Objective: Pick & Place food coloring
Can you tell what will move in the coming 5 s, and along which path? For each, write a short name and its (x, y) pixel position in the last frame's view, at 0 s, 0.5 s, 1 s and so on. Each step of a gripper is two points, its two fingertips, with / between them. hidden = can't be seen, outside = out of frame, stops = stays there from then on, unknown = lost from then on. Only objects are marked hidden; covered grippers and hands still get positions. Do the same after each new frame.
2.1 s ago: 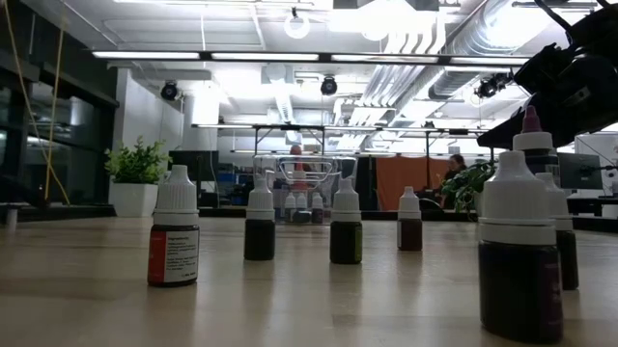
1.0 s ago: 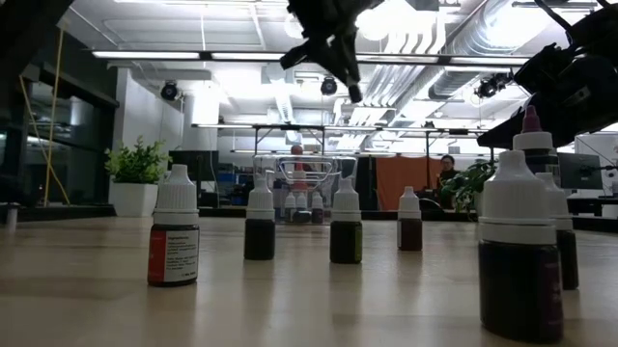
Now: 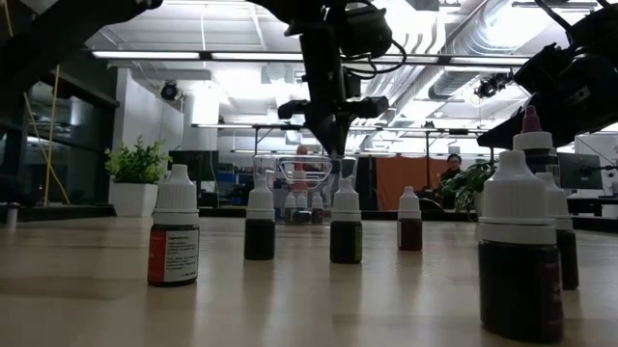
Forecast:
small dark food coloring bottle: (335, 170) (326, 183) (325, 197) (331, 200) (333, 200) (333, 200) (334, 201) hidden hidden hidden hidden
left gripper: (331, 160)/(341, 159) (322, 174)/(330, 173) (320, 188)/(329, 186) (327, 192)/(336, 190) (329, 192)/(338, 190) (329, 192)/(338, 190) (330, 193)/(340, 190) (330, 181)/(353, 177) (327, 107)/(343, 99) (286, 98)/(299, 93) (246, 89)/(254, 86)

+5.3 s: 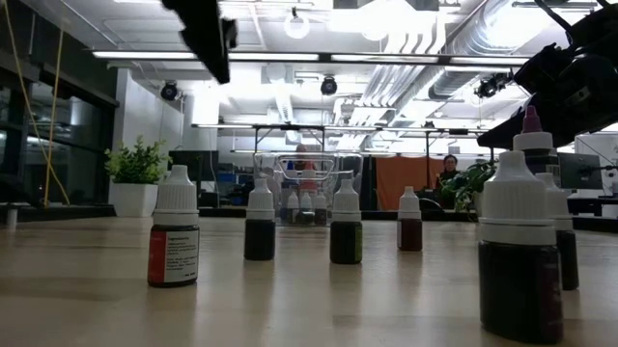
red-labeled food coloring bottle: (175, 229) (175, 229) (175, 229) (175, 229) (175, 229) (175, 229) (175, 229) (165, 229) (156, 229) (149, 229) (149, 229)
left gripper: (221, 84)/(228, 82) (187, 127)/(210, 124) (153, 169)/(191, 166) (126, 199)/(181, 198) (127, 177)/(203, 192) (135, 199)/(210, 208) (149, 227)/(214, 225) (162, 219)/(213, 217) (176, 211)/(211, 210) (184, 205)/(208, 205) (165, 207)/(203, 206)

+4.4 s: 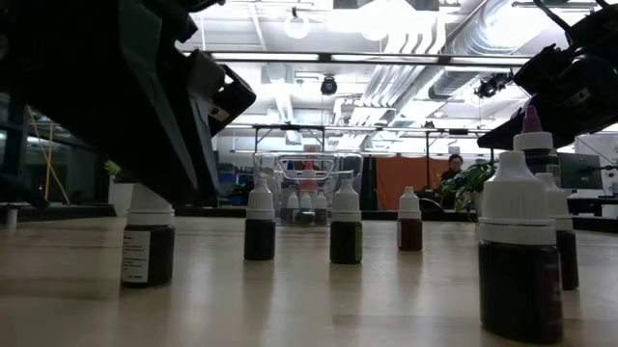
red-labeled food coloring bottle: (149, 229) (149, 229) (149, 229) (149, 228) (149, 228) (156, 225) (189, 210) (233, 164) (280, 88) (323, 16) (333, 82)
left gripper: (187, 204)/(210, 204) (169, 206)/(204, 206) (151, 208)/(199, 208) (135, 211)/(193, 209) (132, 213)/(187, 211) (138, 208)/(182, 206) (174, 194)/(202, 190) (221, 153)/(238, 145) (268, 83)/(281, 72) (308, 18)/(321, 13) (324, 81)/(334, 74)

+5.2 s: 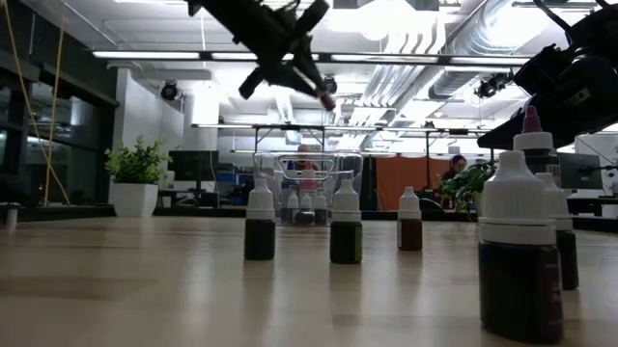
red-labeled food coloring bottle: (324, 98) (298, 132) (276, 165) (273, 179) (277, 179) (281, 179) (289, 174) (300, 167) (297, 179) (294, 192) (291, 201)
left gripper: (316, 96)/(325, 91) (291, 129)/(301, 124) (270, 160)/(281, 157) (269, 172)/(278, 169) (272, 173)/(281, 170) (275, 173)/(284, 170) (284, 168)/(293, 164) (295, 160)/(303, 157) (292, 171)/(301, 169) (289, 184)/(298, 182) (287, 193)/(296, 191)

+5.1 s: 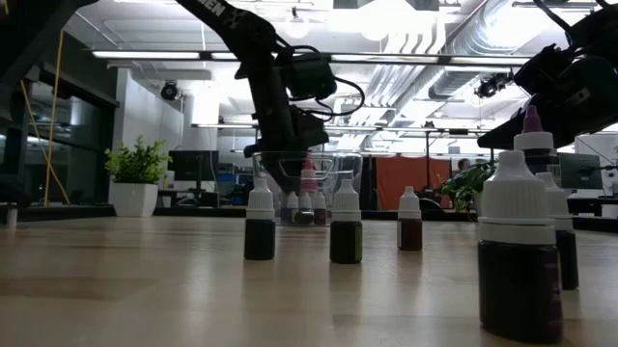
left gripper: (286, 195)/(295, 193) (286, 196)/(296, 194) (285, 195)/(299, 192) (284, 194)/(301, 191) (290, 143)/(303, 141) (284, 86)/(291, 84) (272, 46)/(278, 44) (250, 79)/(268, 86) (243, 119)/(267, 131) (250, 145)/(272, 156) (253, 169)/(274, 179)

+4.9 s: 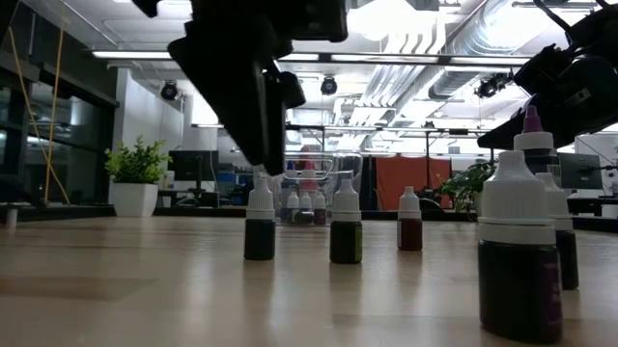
left gripper: (255, 165)/(275, 175) (247, 187)/(268, 195) (246, 210)/(269, 214) (250, 233)/(274, 232) (257, 226)/(279, 228) (257, 214)/(278, 216) (261, 202)/(279, 209) (255, 205)/(274, 211) (261, 205)/(277, 210) stops

